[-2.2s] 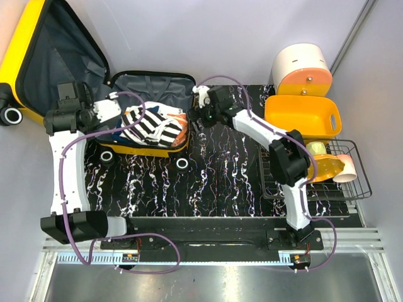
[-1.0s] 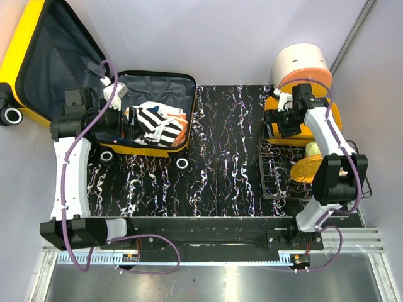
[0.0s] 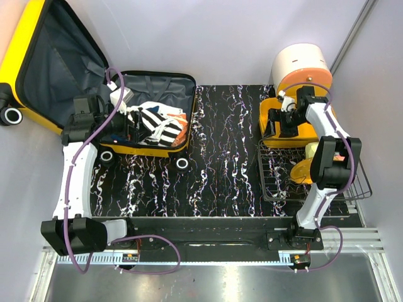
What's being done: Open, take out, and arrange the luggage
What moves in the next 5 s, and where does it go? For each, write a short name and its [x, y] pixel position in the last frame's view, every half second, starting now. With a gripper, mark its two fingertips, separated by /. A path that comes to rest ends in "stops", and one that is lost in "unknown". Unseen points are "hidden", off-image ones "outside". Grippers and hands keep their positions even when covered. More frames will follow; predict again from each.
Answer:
yellow plastic bin: [298, 120] [295, 121] [275, 123] [271, 123] stops
robot's left gripper: [134, 125]/[151, 133] [135, 126]/[152, 132] [140, 126]/[154, 133] [153, 125]/[166, 133] [162, 130]/[162, 131] [164, 129]/[174, 134] [170, 136]/[172, 137] [167, 125]/[167, 125] [162, 122]/[162, 122] [162, 117]/[162, 117] [162, 111]/[162, 111]
robot's right gripper: [263, 138]/[278, 140] [259, 134]/[273, 137] [229, 131]/[242, 134] [226, 125]/[240, 127] [226, 109]/[242, 112] [202, 115]/[216, 117] [202, 113]/[216, 115] [182, 118]/[195, 119] [163, 129]/[176, 130] [156, 127]/[168, 130] [152, 123]/[164, 128]

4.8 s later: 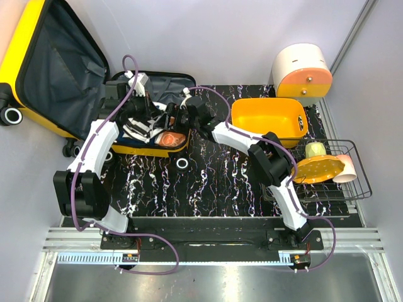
black and white striped garment: [144, 123] [144, 122] [144, 122] [150, 123] [175, 115] [176, 116] [177, 118] [177, 117] [177, 117] [179, 118] [186, 115]
robot's left gripper: [162, 113]/[162, 113] [162, 109]/[162, 109] [163, 110]/[163, 110] [134, 114]/[149, 112] [130, 120]/[144, 117] [144, 121]/[157, 116] [154, 112]/[165, 108] [154, 111]/[163, 108] [154, 106]/[165, 103] [161, 114]/[171, 112] [171, 112]/[172, 112]
robot's right gripper: [154, 126]/[166, 130] [151, 122]/[162, 127] [151, 122]/[161, 127] [161, 124]/[161, 124] [189, 114]/[189, 114] [190, 121]/[190, 121] [190, 121]/[190, 121] [190, 121]/[190, 121] [190, 117]/[190, 117] stops

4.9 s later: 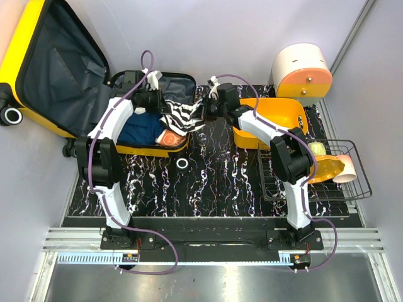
black and white striped garment: [182, 117] [210, 105] [242, 104] [266, 121] [263, 127] stops
navy blue garment: [144, 126] [144, 126] [144, 126] [144, 126] [144, 126] [144, 126] [144, 126] [144, 126] [142, 118] [145, 113] [159, 117]
robot's left gripper: [171, 112]/[171, 112] [187, 103]/[188, 103] [231, 107]/[231, 107] [251, 126]/[251, 126] [224, 106]/[238, 114] [141, 114]/[156, 118] [113, 125]/[129, 127] [118, 139]/[132, 138] [121, 126]/[122, 126] [130, 105]/[132, 105] [179, 120]/[181, 120]
robot's right gripper: [192, 117]/[192, 117] [212, 102]/[212, 102] [260, 102]/[260, 102] [275, 118]/[276, 118] [272, 112]/[286, 115] [229, 94]/[241, 95] [194, 115]/[204, 114] [193, 114]/[204, 114] [193, 114]/[203, 113] [187, 106]/[197, 106] [183, 107]/[192, 113]

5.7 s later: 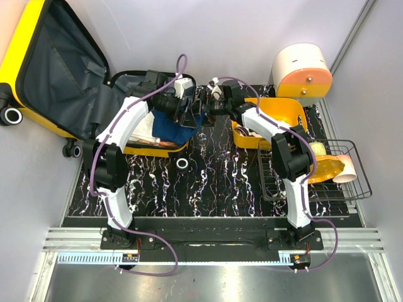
navy blue garment: [178, 123] [178, 124] [181, 122] [177, 102] [220, 99] [257, 113] [266, 120] stops
orange patterned towel: [174, 131] [174, 131] [174, 131] [174, 131] [174, 131] [174, 131] [174, 131] [174, 131] [174, 131] [173, 129] [172, 120]
robot's left gripper: [188, 121]/[196, 126] [143, 116]/[157, 116] [165, 124]/[173, 125] [161, 104]/[161, 104] [204, 99]/[205, 99] [257, 121]/[257, 121] [253, 126]/[257, 127] [217, 92]/[232, 98] [148, 124]/[163, 125] [163, 139]/[175, 137] [170, 123]/[171, 123]
robot's right gripper: [184, 116]/[192, 124] [192, 125]/[195, 126] [192, 122]/[194, 123] [184, 100]/[186, 100] [220, 96]/[222, 95] [272, 113]/[274, 113] [273, 120]/[276, 119] [275, 118]/[289, 116] [247, 98]/[260, 95] [229, 102]/[242, 100] [227, 100]/[238, 99]

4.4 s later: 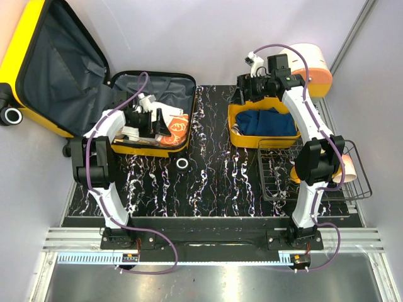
orange patterned towel: [174, 131] [172, 123] [173, 105] [193, 104] [205, 103] [212, 104] [225, 107] [239, 111] [244, 117] stops
robot's left gripper: [158, 138]/[171, 135] [171, 129]/[172, 129] [171, 111]/[173, 111] [192, 112]/[193, 112] [204, 109]/[205, 108] [206, 109]/[207, 108] [194, 121]/[201, 119] [184, 123]/[193, 124] [165, 124]/[176, 124] [124, 116]/[141, 116] [163, 124]/[175, 127]
robot's right gripper: [229, 102]/[242, 99] [228, 102]/[240, 100] [217, 99]/[226, 102] [207, 107]/[215, 112] [208, 106]/[209, 112] [211, 108]/[212, 112] [243, 101]/[243, 101] [241, 115]/[241, 115] [244, 125]/[250, 127] [249, 111]/[264, 112] [205, 101]/[219, 101]

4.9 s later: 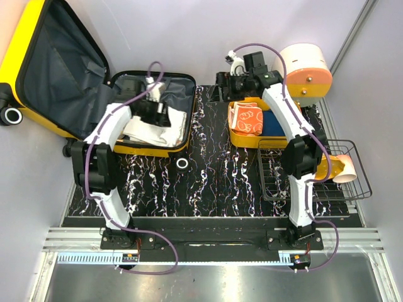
white folded cloth: [155, 124] [155, 124] [155, 124] [151, 123] [148, 123] [148, 123] [147, 123] [152, 122] [158, 120] [159, 120] [161, 120]
robot's left gripper: [158, 122]/[170, 125] [171, 130]/[185, 133] [173, 128]/[173, 128] [159, 120]/[159, 120] [157, 120]/[157, 120] [158, 121]/[158, 121] [162, 123]/[164, 123] [117, 112]/[134, 110] [126, 126]/[139, 123] [139, 128]/[150, 127] [144, 127]/[148, 127]
robot's right gripper: [209, 101]/[224, 101] [202, 100]/[217, 102] [198, 96]/[212, 99] [171, 114]/[185, 116] [163, 117]/[177, 117] [157, 116]/[171, 118] [162, 119]/[166, 120] [172, 117]/[172, 117] [179, 116]/[179, 116] stops

